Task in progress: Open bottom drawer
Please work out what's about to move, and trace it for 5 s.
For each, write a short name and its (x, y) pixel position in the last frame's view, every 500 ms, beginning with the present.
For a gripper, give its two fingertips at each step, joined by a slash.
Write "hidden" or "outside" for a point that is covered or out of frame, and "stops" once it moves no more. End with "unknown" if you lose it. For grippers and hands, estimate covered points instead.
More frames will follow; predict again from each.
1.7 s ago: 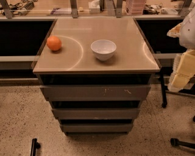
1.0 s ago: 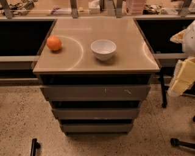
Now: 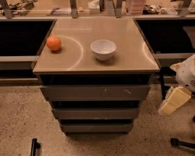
robot gripper with yellow fingers: (161, 113)/(171, 67) (155, 120)/(172, 71) (143, 137)/(168, 91) (134, 138)/(160, 97) (130, 141)/(156, 105) (127, 145)/(152, 112) (123, 147)/(143, 116) (119, 149)/(137, 119) (118, 150)/(136, 122) (117, 150)/(133, 127) (114, 149)/(126, 131)

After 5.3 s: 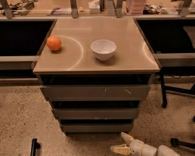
robot gripper with yellow fingers: (112, 148)/(122, 133) (113, 143)/(117, 136) (115, 140)/(116, 138) (115, 138)/(116, 136) (115, 135)/(116, 133) (116, 131)/(117, 130) (117, 128)/(118, 126) (117, 128)/(118, 126) (117, 126)/(118, 124) (118, 123)/(119, 121) (118, 122)/(120, 120)

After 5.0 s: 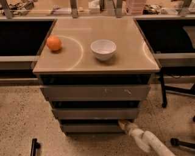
grey drawer: (96, 127) (96, 127) (96, 127) (96, 127) (96, 127) (96, 128) (96, 129) (96, 133) (96, 134) (96, 135) (96, 138)
robot gripper with yellow fingers: (118, 122)/(120, 120) (118, 121)/(120, 119) (118, 119)/(119, 118) (117, 121)/(118, 119) (117, 122)/(118, 120) (116, 123)/(118, 121) (116, 124)/(118, 122) (116, 129)/(117, 127) (114, 132)/(115, 130) (113, 135)/(114, 133) (113, 140)/(114, 139)

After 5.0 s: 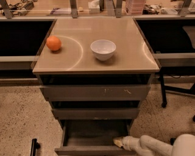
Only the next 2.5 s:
robot gripper with yellow fingers: (113, 140)/(114, 139) (118, 137)/(119, 135) (122, 134)/(124, 132) (121, 134)/(125, 131) (119, 134)/(126, 130) (118, 134)/(127, 129)

